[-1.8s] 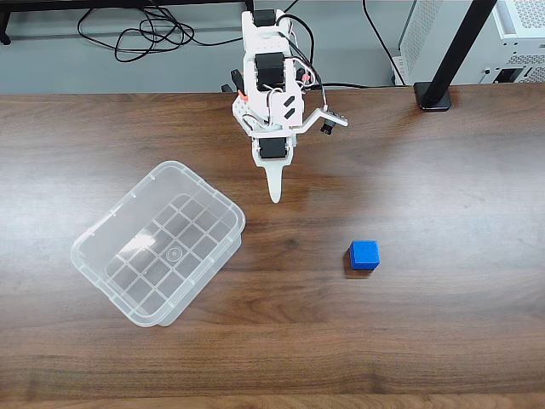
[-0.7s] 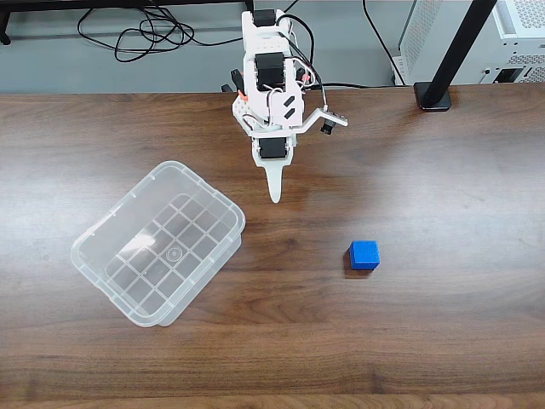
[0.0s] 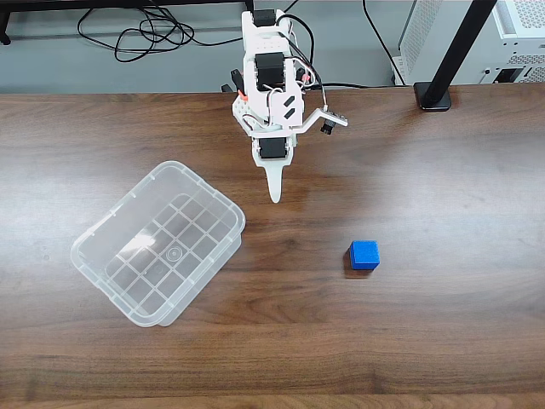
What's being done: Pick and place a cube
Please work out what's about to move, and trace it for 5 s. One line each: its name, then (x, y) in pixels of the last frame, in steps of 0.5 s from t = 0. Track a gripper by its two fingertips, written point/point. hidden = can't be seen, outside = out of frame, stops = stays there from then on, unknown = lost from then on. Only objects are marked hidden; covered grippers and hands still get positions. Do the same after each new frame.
blue cube: (364, 255) (364, 255) (364, 255) (364, 255) (364, 255) (364, 255) (364, 257) (362, 264) (325, 265) (238, 253) (167, 251)
white robot gripper: (276, 201)/(275, 197) (295, 206)/(294, 202) (313, 210)/(311, 206) (333, 225)/(332, 220) (361, 270)/(361, 259) (377, 275)/(374, 253) (367, 276)/(367, 251) (357, 280)/(359, 257) (317, 278)/(322, 256) (226, 264)/(236, 244) (149, 257)/(168, 233)

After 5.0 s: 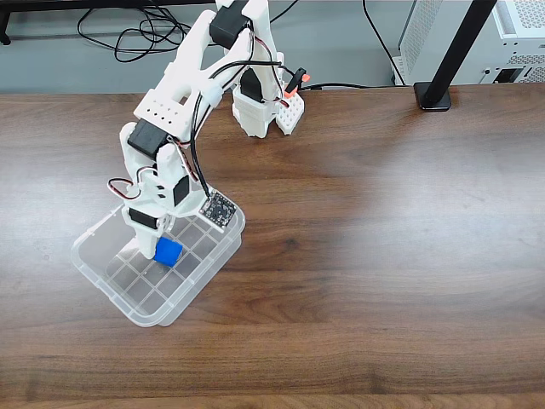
white robot gripper: (149, 257)/(168, 233) (203, 223)/(209, 206) (245, 210)/(247, 200) (284, 202)/(284, 198) stops

